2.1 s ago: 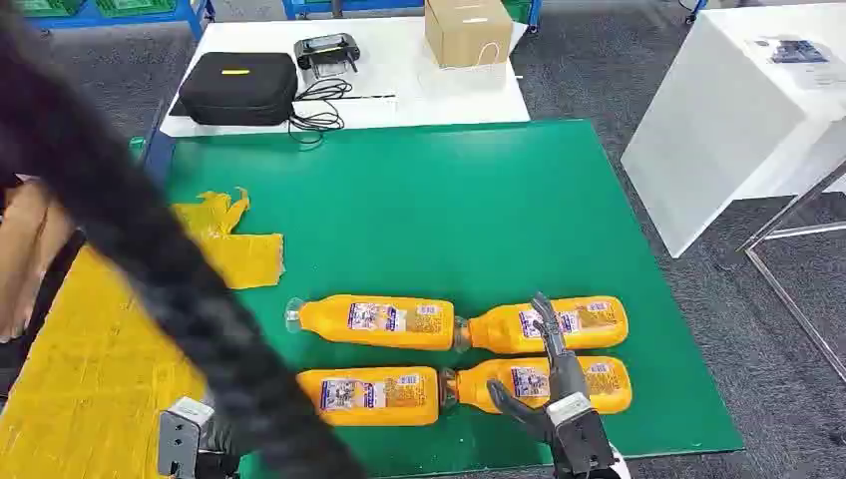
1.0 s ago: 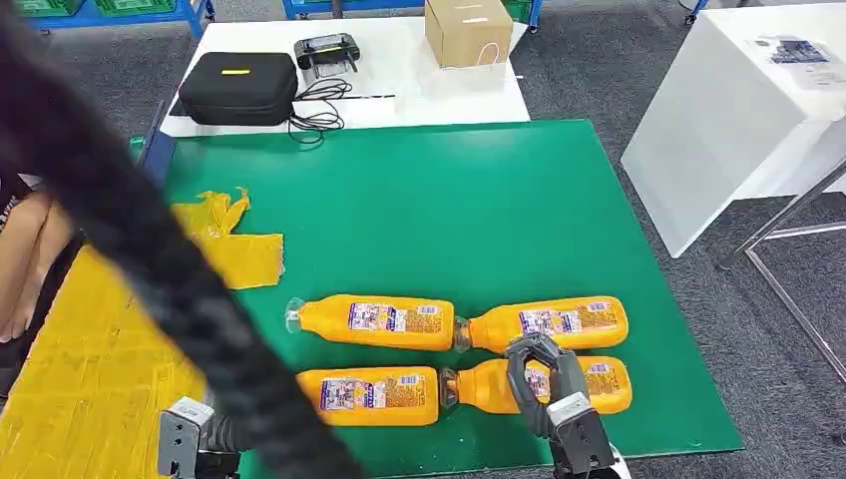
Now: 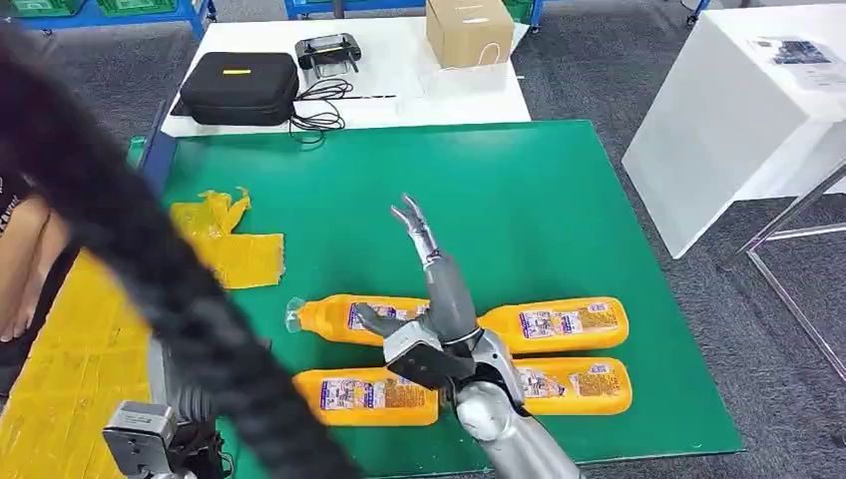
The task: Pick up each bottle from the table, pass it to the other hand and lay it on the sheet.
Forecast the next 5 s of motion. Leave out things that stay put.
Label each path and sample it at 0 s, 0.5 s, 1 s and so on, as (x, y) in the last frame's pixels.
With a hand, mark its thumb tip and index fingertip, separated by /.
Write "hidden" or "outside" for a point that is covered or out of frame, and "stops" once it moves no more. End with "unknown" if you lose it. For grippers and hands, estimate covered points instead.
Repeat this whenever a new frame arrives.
orange detergent bottle: (375, 322) (375, 319) (375, 317) (375, 312) (374, 307) (349, 272) (361, 246) (369, 245) (319, 268) (298, 275) (289, 282)
left robot hand: (268, 343)/(198, 271) (267, 336)/(198, 268) (265, 329)/(198, 265) (269, 329)/(201, 266) (275, 331)/(205, 267) (279, 336)/(213, 270) (280, 335)/(218, 271) (278, 332)/(215, 271) (300, 328)/(245, 271) (313, 323)/(260, 277) (312, 320)/(262, 273)
right robot hand: (356, 308)/(393, 208) (359, 322)/(375, 241) (363, 335)/(357, 275) (369, 333)/(359, 282) (377, 327)/(368, 283) (364, 310)/(361, 247) (371, 288)/(390, 220) (376, 287)/(398, 220) (340, 313)/(346, 241) (323, 318)/(324, 246) (315, 325)/(310, 252)

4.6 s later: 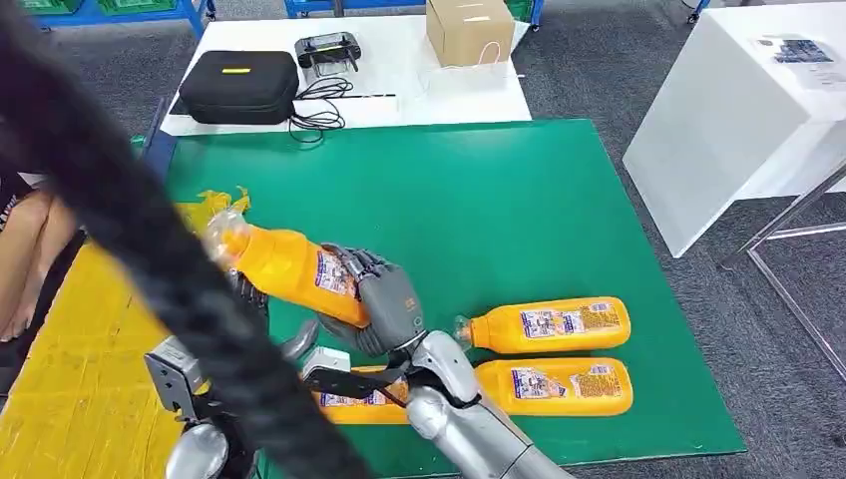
orange detergent bottle: (296, 275) (288, 284) (279, 292) (271, 300) (239, 291) (212, 301) (203, 308) (195, 302) (188, 295) (188, 303) (189, 304)
orange detergent bottle: (353, 397) (353, 397) (353, 397) (353, 397) (353, 397) (353, 397) (353, 397) (353, 397) (353, 397) (355, 384) (355, 367)
left robot hand: (315, 322)/(262, 278) (312, 319)/(262, 271) (308, 317)/(262, 265) (305, 315)/(262, 258) (272, 320)/(241, 257) (235, 330)/(211, 273) (230, 324)/(197, 280) (238, 309)/(195, 273) (247, 294)/(192, 266) (249, 295)/(187, 265) (247, 286)/(162, 254)
right robot hand: (321, 318)/(321, 246) (314, 327)/(308, 253) (306, 336)/(294, 260) (299, 345)/(280, 267) (309, 354)/(311, 258) (332, 367)/(343, 265) (341, 384)/(338, 291) (344, 403)/(322, 327) (346, 422)/(306, 363) (365, 419)/(326, 353) (373, 399)/(344, 341)

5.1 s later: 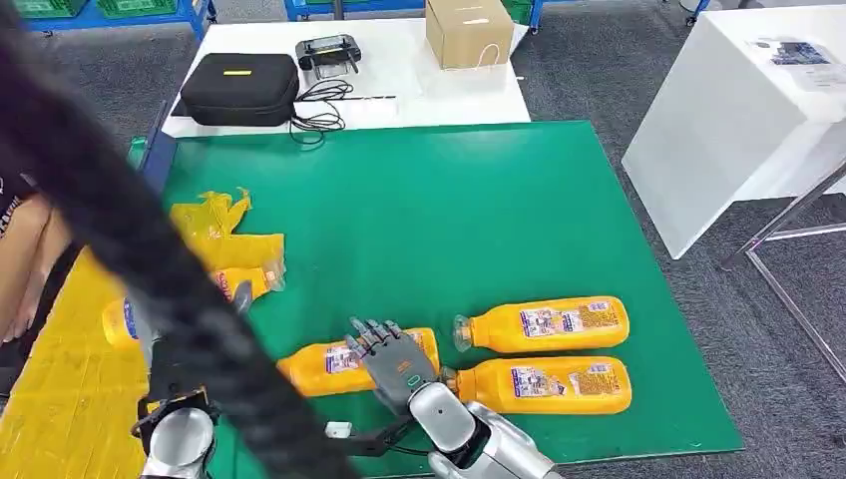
orange detergent bottle: (189, 303) (189, 303) (189, 303) (189, 303) (190, 301) (192, 291) (193, 243) (224, 133) (247, 115) stops
orange detergent bottle: (354, 364) (356, 352) (346, 340) (329, 329) (310, 322) (288, 332) (271, 340) (268, 341) (261, 333) (233, 317) (211, 327)
left robot hand: (247, 283)/(156, 251) (226, 322)/(103, 251) (244, 342)/(124, 261) (287, 351)/(195, 278) (321, 359)/(255, 289) (320, 365)/(277, 278) (318, 370)/(297, 272) (316, 367)/(304, 293) (308, 354)/(298, 295) (281, 328)/(258, 276) (284, 342)/(218, 296)
right robot hand: (374, 394)/(348, 339) (377, 380)/(352, 329) (368, 372)/(349, 317) (350, 369)/(341, 303) (334, 369)/(330, 293) (327, 380)/(310, 302) (320, 389)/(293, 309) (318, 389)/(282, 306) (320, 401)/(291, 304) (317, 389)/(325, 289) (354, 350)/(379, 253)
person's right hand: (24, 312)/(8, 337) (24, 312)/(8, 337) (24, 312)/(8, 337) (24, 312)/(8, 337) (38, 308)/(25, 334) (109, 288)/(110, 316) (160, 233)/(191, 260) (202, 132)/(251, 144) (211, 120)/(234, 130) (64, 160)/(75, 171) (19, 286)/(9, 308)

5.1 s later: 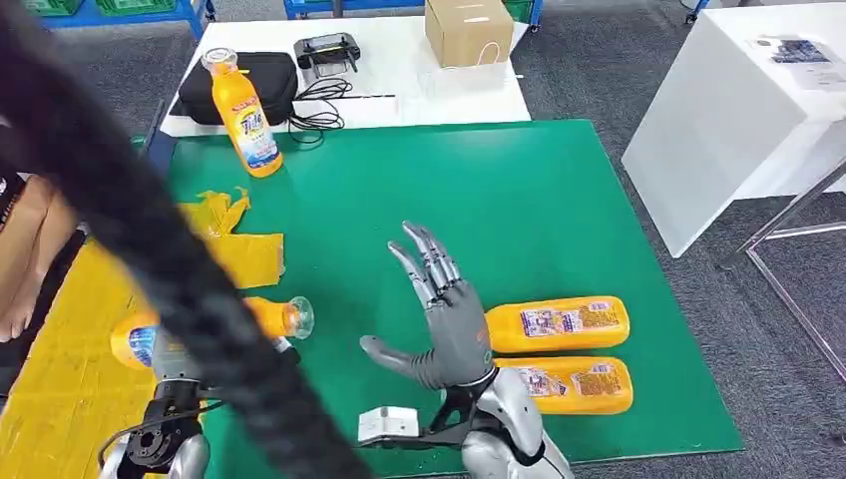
orange detergent bottle: (208, 331) (171, 339) (179, 320) (185, 306) (191, 306) (194, 306) (194, 306) (194, 306) (194, 306) (194, 308) (194, 156)
orange detergent bottle: (546, 326) (546, 326) (546, 326) (546, 326) (546, 326) (546, 326) (544, 318) (543, 318) (543, 318) (535, 306) (440, 267)
left robot hand: (287, 347)/(211, 302) (231, 360)/(180, 308) (231, 341)/(172, 291) (232, 332)/(172, 279) (234, 335)/(172, 274) (211, 344)/(141, 267) (222, 371)/(139, 281) (231, 382)/(150, 290) (235, 384)/(161, 294) (241, 381)/(172, 294) (299, 361)/(239, 267)
right robot hand: (364, 341)/(390, 245) (397, 323)/(423, 228) (407, 322)/(426, 230) (433, 315)/(449, 226) (455, 313)/(467, 227) (484, 328)/(482, 245) (542, 340)/(530, 266) (564, 346)/(553, 276) (562, 344)/(553, 278) (553, 333)/(547, 282) (465, 307)/(471, 242)
person's right hand: (19, 315)/(4, 339) (19, 315)/(4, 339) (19, 315)/(4, 339) (19, 315)/(4, 339) (19, 315)/(4, 339) (19, 315)/(4, 339) (19, 315)/(4, 339) (19, 315)/(4, 339) (19, 315)/(4, 339) (152, 271)/(161, 299) (161, 152)/(219, 153)

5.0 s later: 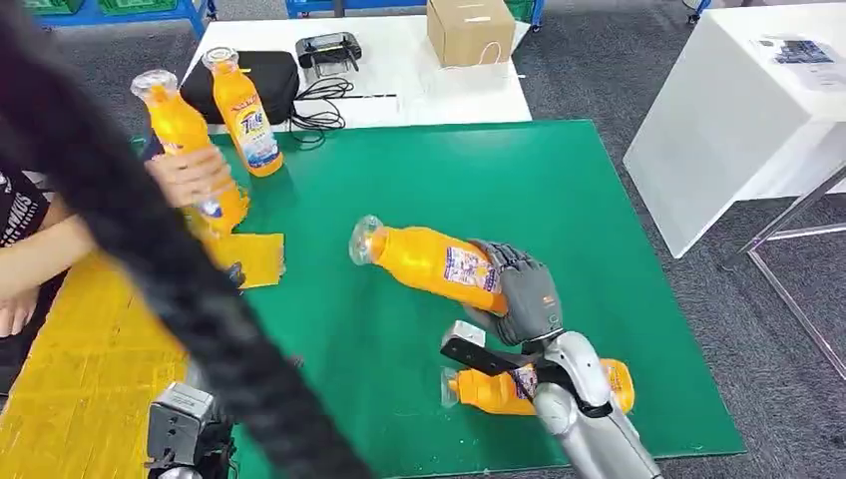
orange detergent bottle: (194, 156) (249, 150) stops
orange detergent bottle: (440, 267) (398, 255) (329, 303) (288, 327) (278, 339) (288, 347) (293, 347) (298, 345) (305, 343) (310, 342) (312, 341)
left robot hand: (299, 361)/(239, 267) (329, 361)/(280, 266) (343, 357)/(297, 259) (335, 367)/(298, 265) (319, 367)/(284, 262) (292, 344)/(246, 244) (276, 321)/(264, 272) (278, 312)/(278, 288) (295, 322)/(278, 257) (304, 326)/(283, 251) (305, 325)/(291, 268)
right robot hand: (465, 307)/(471, 242) (411, 306)/(434, 238) (360, 350)/(355, 277) (329, 376)/(313, 299) (322, 384)/(300, 311) (329, 396)/(309, 324) (330, 398)/(314, 326) (333, 396)/(320, 323) (331, 392)/(327, 323) (331, 389)/(331, 322) (331, 387)/(335, 320)
person's right hand: (161, 152)/(219, 153) (241, 168)/(280, 183) (71, 186)/(85, 199) (47, 189)/(54, 202) (25, 288)/(14, 309) (19, 312)/(4, 336) stops

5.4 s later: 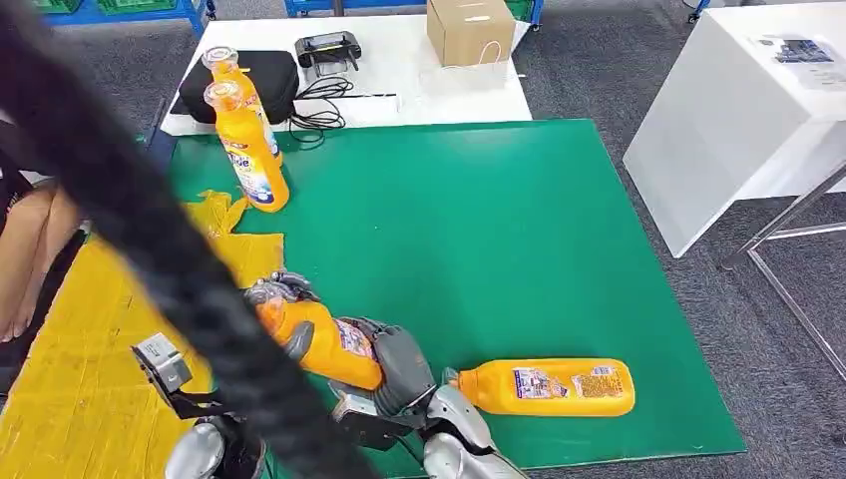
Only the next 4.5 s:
orange detergent bottle: (315, 340) (288, 329) (261, 319) (226, 322) (180, 346) (145, 354) (144, 336) stops
left robot hand: (307, 324)/(297, 282) (292, 318)/(276, 280) (278, 312)/(255, 278) (264, 322)/(234, 286) (250, 357)/(213, 308) (235, 369)/(195, 316) (226, 354)/(186, 302) (227, 354)/(183, 299) (248, 364)/(186, 306) (286, 363)/(200, 307)
right robot hand: (332, 385)/(338, 319) (333, 376)/(346, 298) (334, 367)/(354, 277) (338, 358)/(359, 260) (348, 351)/(362, 249) (353, 349)/(363, 247) (354, 349)/(362, 250) (356, 351)/(361, 252) (417, 384)/(404, 294) (491, 408)/(469, 325)
person's right hand: (19, 312)/(4, 336) (19, 312)/(4, 336) (19, 312)/(4, 336) (19, 312)/(4, 336) (19, 312)/(4, 336) (19, 312)/(4, 336) (19, 312)/(4, 336) (19, 312)/(4, 336) (19, 312)/(4, 336) (31, 219)/(35, 241)

